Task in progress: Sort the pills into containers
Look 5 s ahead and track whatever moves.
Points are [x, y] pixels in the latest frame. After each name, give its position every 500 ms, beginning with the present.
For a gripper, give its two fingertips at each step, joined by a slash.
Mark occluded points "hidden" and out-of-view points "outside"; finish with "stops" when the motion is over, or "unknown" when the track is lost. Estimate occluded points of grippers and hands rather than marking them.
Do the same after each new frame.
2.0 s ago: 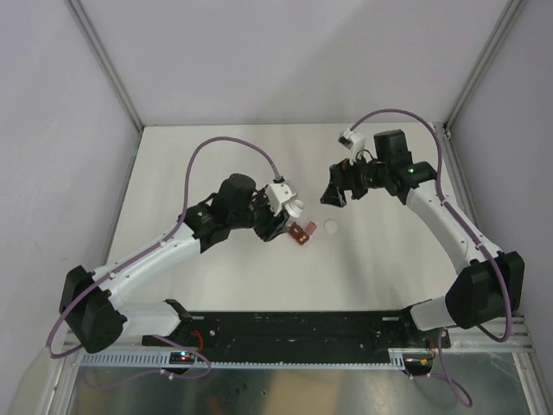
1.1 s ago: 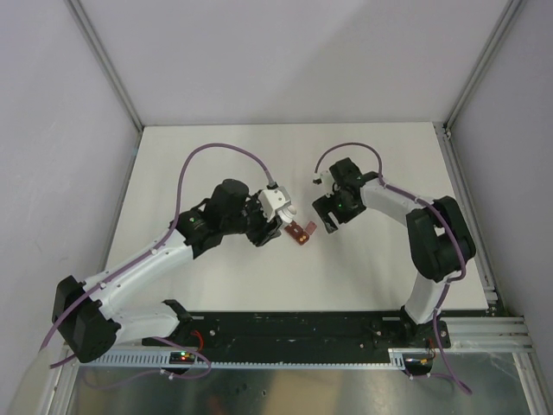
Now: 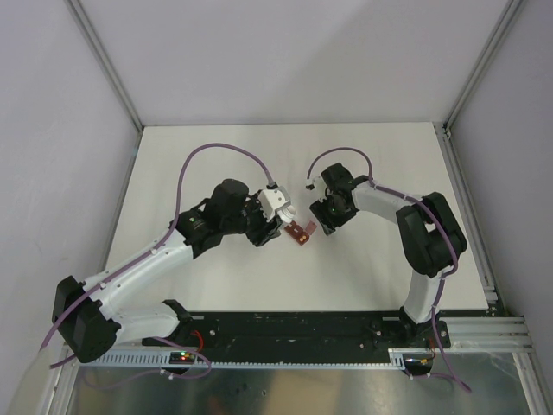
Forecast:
white pill bottle: [283, 217] [283, 217] [283, 217] [286, 221] [290, 225] [292, 227] [292, 227] [292, 227] [290, 228] [291, 226] [294, 220]
robot's left gripper: [271, 218]/[279, 233] [271, 218]/[279, 233] [271, 219]/[279, 233] [274, 224]/[281, 239] [282, 223]/[287, 239] [285, 226]/[290, 242] [285, 225]/[290, 242] [285, 226]/[289, 242] [284, 228]/[288, 244] [282, 228]/[287, 244] [276, 223]/[283, 238]
robot's right gripper: [326, 233]/[338, 224] [327, 232]/[337, 224] [327, 231]/[335, 225] [326, 205]/[331, 198] [312, 215]/[313, 206] [308, 218]/[309, 210] [306, 220]/[307, 212] [307, 222]/[307, 214] [305, 225]/[305, 217] [302, 225]/[303, 218] [297, 219]/[299, 216]

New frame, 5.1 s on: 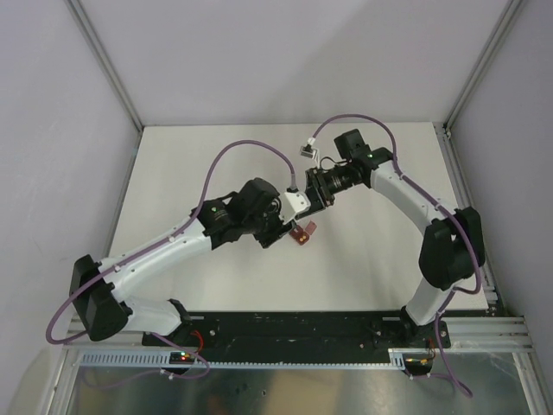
white pill bottle: [295, 218] [296, 212] [295, 219] [295, 234] [294, 242] [293, 236] [294, 222] [294, 210] [293, 223] [293, 235] [292, 230]
white bottle cap: hidden hidden [304, 213] [306, 226] [306, 233] [303, 227] hidden hidden [305, 220] [305, 226] [304, 222]
robot's left gripper: [273, 221]/[281, 236] [278, 210]/[287, 225] [283, 211]/[291, 227] [292, 240]/[294, 256] [293, 243]/[294, 259] [289, 237]/[292, 252] [275, 219]/[284, 234] [272, 209]/[282, 224] [283, 219]/[289, 235] [292, 237]/[293, 253] [290, 239]/[292, 254]
robot's right gripper: [295, 217]/[297, 215] [295, 216]/[299, 214] [315, 218]/[319, 207] [314, 236]/[314, 211] [309, 240]/[307, 222] [305, 233]/[305, 223] [296, 214]/[298, 212] [298, 209]/[303, 206] [313, 222]/[316, 200] [311, 233]/[310, 212] [306, 235]/[305, 223]

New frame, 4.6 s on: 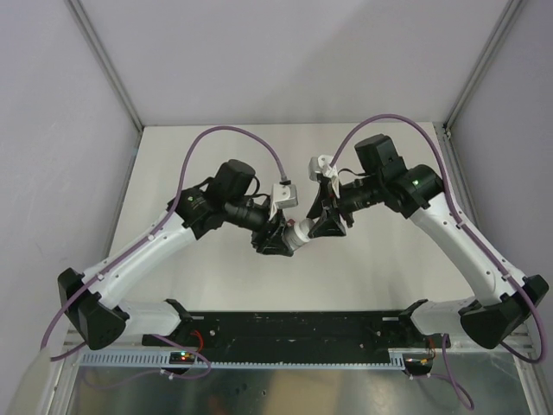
white pill bottle: [292, 238] [292, 227] [295, 213] [292, 209] [292, 225] [293, 233] [292, 228] [293, 217] [293, 215] [294, 219] [294, 220]
white bottle cap: [305, 229] [303, 219] hidden [296, 205] [302, 217] [305, 225] [304, 224] hidden hidden hidden hidden
robot's left gripper: [292, 238]/[293, 253] [287, 235]/[290, 250] [274, 212]/[284, 227] [272, 204]/[282, 218] [290, 227]/[292, 242] [292, 236]/[292, 251] [287, 230]/[291, 245] [277, 215]/[286, 231] [280, 212]/[289, 227] [285, 218]/[293, 234] [285, 219]/[293, 235]
robot's right gripper: [309, 234]/[307, 218] [304, 230]/[303, 220] [297, 206]/[299, 205] [309, 196]/[314, 190] [315, 221]/[314, 197] [310, 234]/[307, 220] [303, 226]/[302, 217] [297, 218]/[299, 210] [294, 222]/[297, 210] [294, 221]/[297, 209] [291, 227]/[294, 216]

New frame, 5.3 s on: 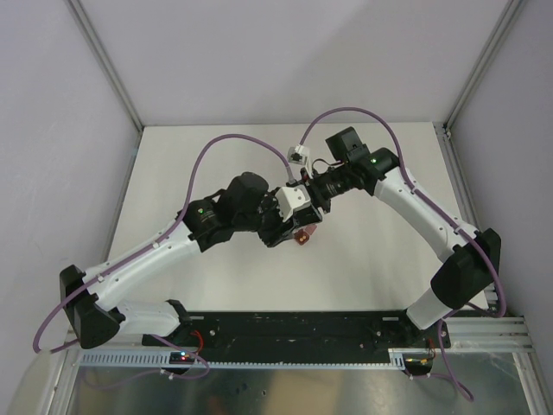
white pill bottle: [294, 220] [294, 218] [300, 217] [332, 193] [357, 185] [368, 190] [369, 196] stops
robot's left gripper: [285, 219]/[293, 235] [286, 218]/[294, 234] [280, 207]/[296, 235] [272, 203]/[290, 231] [266, 202]/[285, 231] [265, 203]/[283, 232] [265, 204]/[283, 232] [265, 204]/[282, 233] [264, 206]/[279, 235] [274, 215]/[278, 244] [288, 209]/[285, 236]
robot's right gripper: [291, 226]/[294, 216] [293, 224]/[296, 214] [303, 219]/[307, 209] [331, 193]/[341, 186] [357, 182]/[370, 177] [362, 191]/[375, 186] [364, 198]/[376, 192] [361, 199]/[382, 190] [357, 187]/[381, 176] [351, 194]/[376, 178] [362, 209]/[388, 196]

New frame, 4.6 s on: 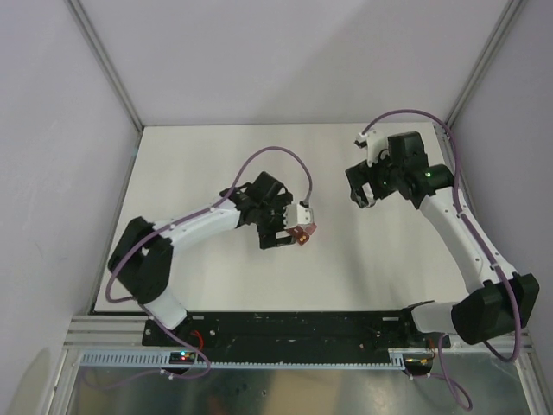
red pill box: [300, 233] [300, 233] [300, 233] [300, 233] [300, 233] [299, 236] [298, 238] [298, 241] [299, 238] [301, 235] [306, 242]
robot's left gripper: [277, 217]/[279, 245] [289, 210]/[285, 237] [293, 207]/[285, 233] [293, 217]/[283, 241] [296, 221]/[285, 244] [292, 227]/[284, 247] [287, 230]/[283, 248] [285, 234]/[284, 245] [285, 231]/[284, 242] [286, 230]/[286, 243] [291, 239]/[291, 252]
robot's right gripper: [353, 196]/[378, 181] [363, 212]/[389, 199] [364, 216]/[388, 204] [364, 219]/[387, 208] [365, 220]/[389, 210] [364, 220]/[388, 210] [363, 220]/[386, 210] [362, 221]/[384, 210] [359, 219]/[381, 211] [341, 215]/[359, 205] [315, 214]/[329, 204]

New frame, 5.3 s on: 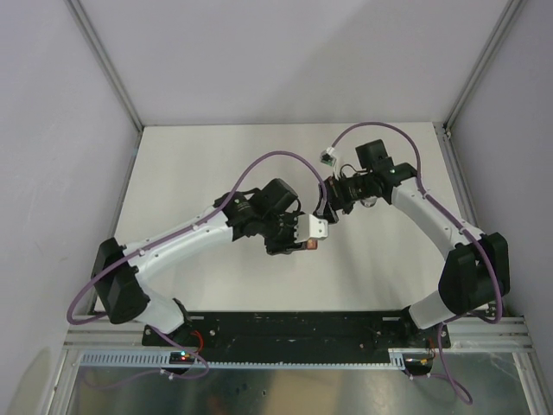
robot's left gripper: [290, 239]/[290, 253] [290, 238]/[290, 252] [290, 236]/[291, 249] [291, 234]/[292, 248] [291, 232]/[292, 245] [292, 232]/[293, 245] [292, 231]/[293, 245] [294, 230]/[296, 243] [294, 228]/[297, 242] [294, 219]/[300, 248] [292, 216]/[299, 248]
robot's right gripper: [310, 223]/[321, 212] [308, 233]/[315, 220] [307, 239]/[315, 228] [307, 239]/[313, 230] [308, 240]/[311, 235] [307, 242]/[312, 233] [310, 237]/[316, 229] [310, 236]/[313, 233] [311, 235]/[314, 232] [314, 233]/[315, 232] [315, 233]/[317, 232]

